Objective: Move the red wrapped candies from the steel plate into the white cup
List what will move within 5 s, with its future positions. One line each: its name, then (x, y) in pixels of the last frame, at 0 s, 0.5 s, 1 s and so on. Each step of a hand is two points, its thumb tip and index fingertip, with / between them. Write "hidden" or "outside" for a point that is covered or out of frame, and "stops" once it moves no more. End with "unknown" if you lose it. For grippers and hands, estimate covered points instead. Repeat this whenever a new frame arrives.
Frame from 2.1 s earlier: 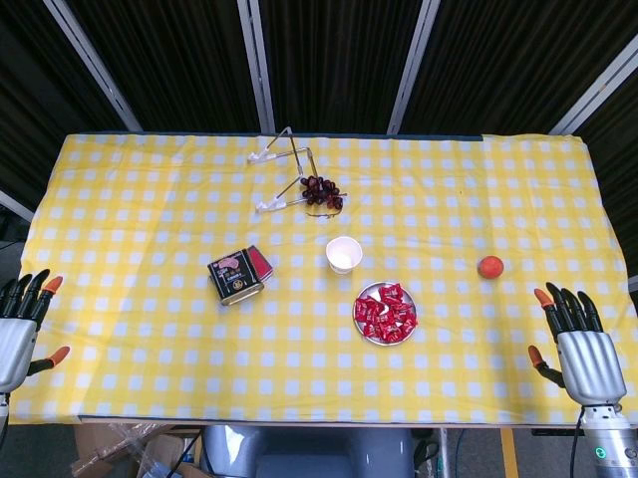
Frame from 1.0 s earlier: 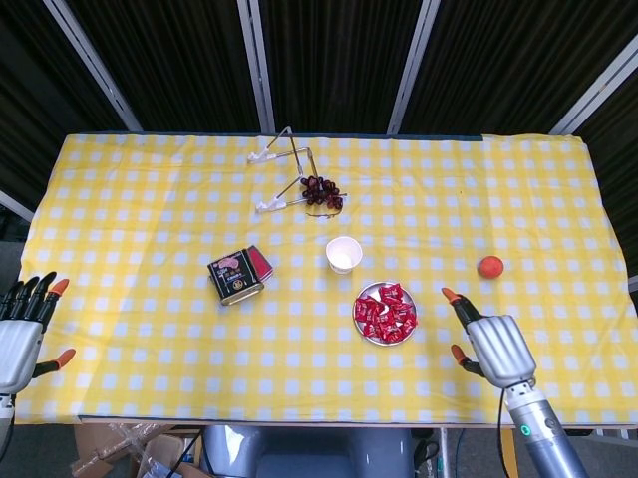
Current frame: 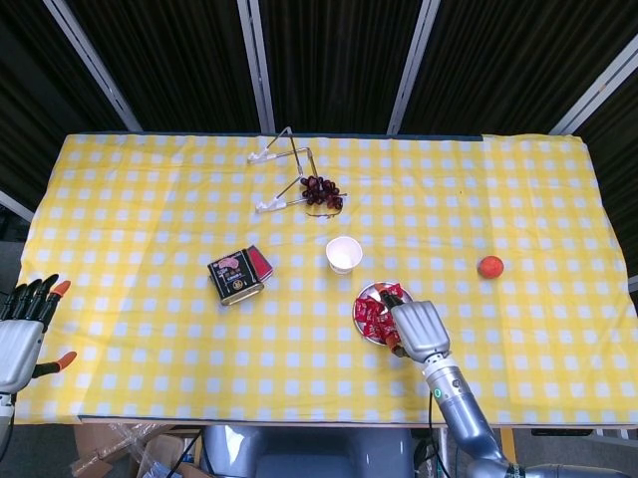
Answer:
red wrapped candy: (374, 308) (374, 308) (374, 308) (372, 307) (371, 306) (370, 307) (369, 303) (364, 285) (349, 259) (333, 248) (322, 245)
right robot hand: (389, 339)/(377, 285) (388, 336)/(376, 286) (388, 338)/(380, 292) (386, 334)/(382, 293) (383, 331)/(380, 297) (379, 321)/(377, 300) (375, 311)/(373, 297) (372, 293)/(370, 278) (357, 265)/(356, 252) (341, 254)/(340, 241) (329, 252)/(328, 239)

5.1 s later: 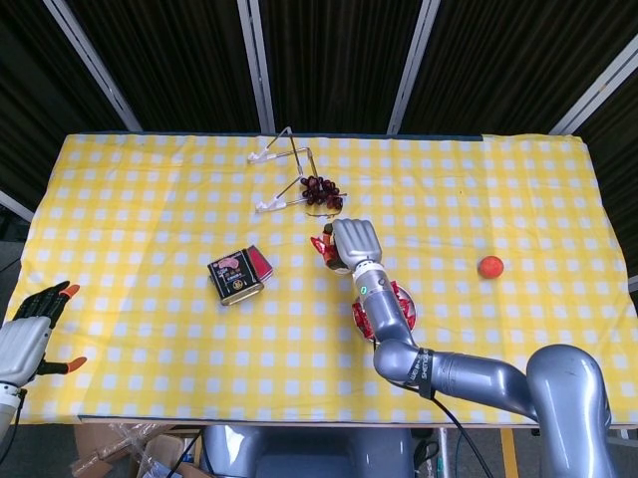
red wrapped candy: (320, 245) (323, 244) (327, 242) (332, 241) (335, 243) (337, 255) stops
right robot hand: (327, 252)/(326, 239) (330, 250)/(329, 238) (334, 249)/(333, 236) (339, 248)/(338, 235) (342, 250)/(342, 237) (345, 256)/(343, 239) (341, 255)/(338, 224) (339, 252)/(337, 216) (338, 254)/(337, 211) (362, 283)/(354, 238) (387, 315)/(378, 270)

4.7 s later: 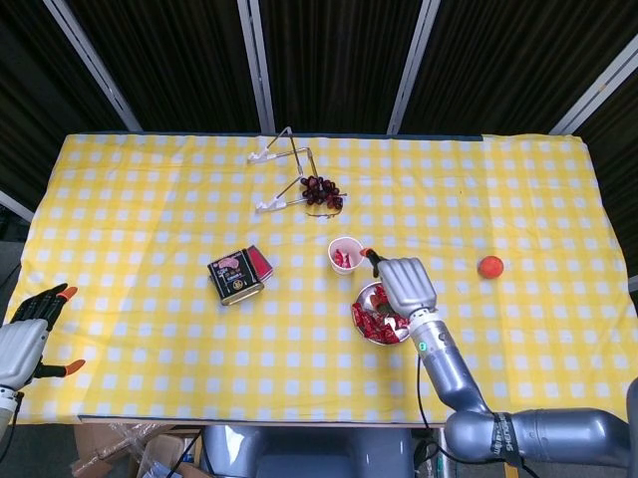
red wrapped candy: (384, 294) (384, 294) (384, 294) (385, 296) (382, 303) (379, 299) (377, 276) (358, 261) (344, 256) (339, 252) (336, 247)
red wrapped candy: hidden (400, 311) (398, 311) (397, 311) hidden hidden hidden hidden hidden (359, 275) (365, 276)
right robot hand: (374, 298)/(363, 252) (396, 327)/(388, 282) (398, 332)/(387, 285) (397, 327)/(391, 289) (392, 324)/(389, 296) (387, 312)/(386, 290) (381, 286)/(381, 266) (362, 271)/(362, 251) (350, 267)/(351, 246) (346, 264)/(345, 242) (340, 259)/(339, 238)

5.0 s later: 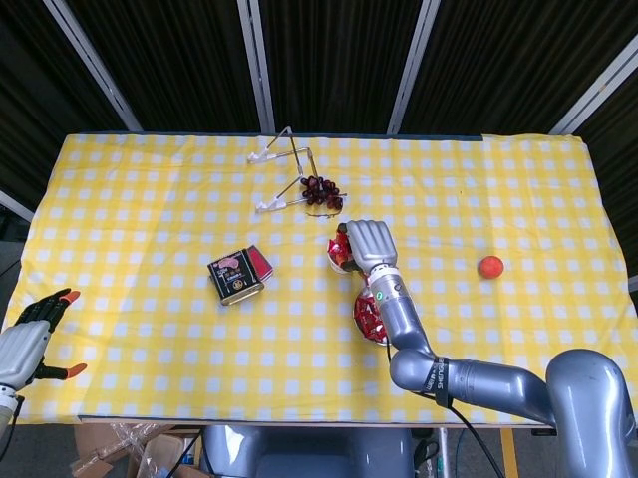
red wrapped candy: (336, 247) (341, 251) (344, 254) stops
right robot hand: (340, 259)/(339, 238) (343, 261)/(340, 239) (345, 262)/(340, 237) (344, 263)/(340, 225) (347, 267)/(342, 224) (373, 304)/(365, 259) (392, 335)/(383, 290) (389, 339)/(380, 294) (390, 338)/(385, 306) (385, 334)/(380, 304) (377, 337)/(368, 293)

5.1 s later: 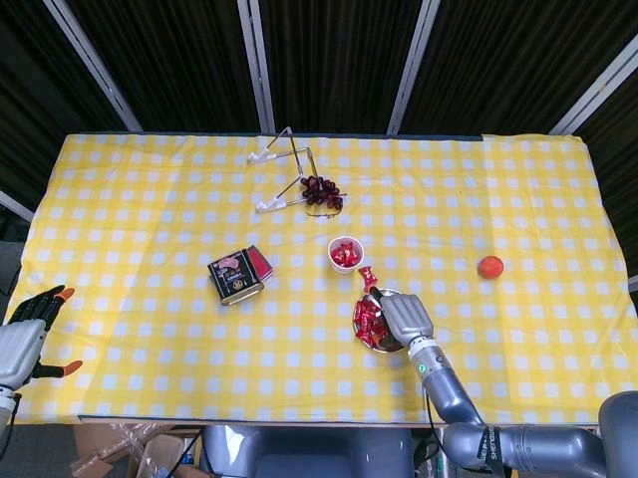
red wrapped candy: (375, 321) (375, 322) (371, 323) (375, 314) (380, 298) (365, 273) (353, 258) (351, 253) stops
right robot hand: (376, 338)/(366, 290) (376, 337)/(367, 301) (373, 335)/(368, 311) (375, 325)/(372, 303) (377, 310)/(377, 287) (363, 284)/(362, 261) (352, 268)/(350, 245) (349, 264)/(348, 242) (352, 261)/(346, 236) (359, 262)/(353, 232) (382, 277)/(379, 237)

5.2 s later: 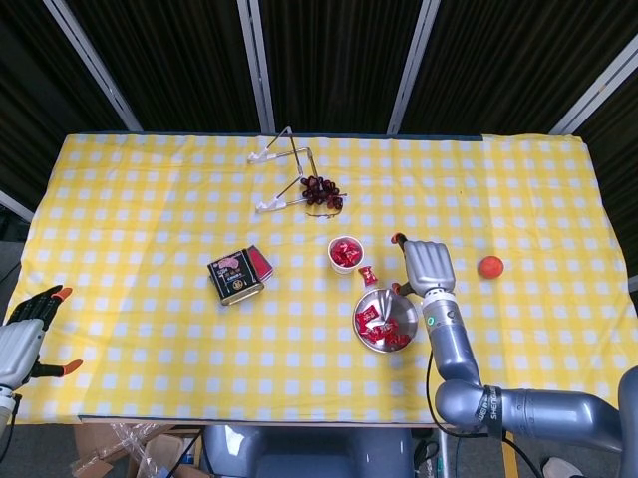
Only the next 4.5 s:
red wrapped candy: (368, 276) (368, 276) (368, 276) (368, 276) (366, 273) (370, 273) (374, 277) (376, 275) (379, 259) (366, 247)
right robot hand: (395, 286)/(393, 241) (376, 287)/(374, 247) (368, 288)/(367, 254) (364, 287)/(365, 256) (360, 287)/(363, 264) (365, 283)/(368, 265) (371, 283)/(373, 267) (373, 280)/(375, 265) (374, 263)/(377, 249) (360, 251)/(363, 237)

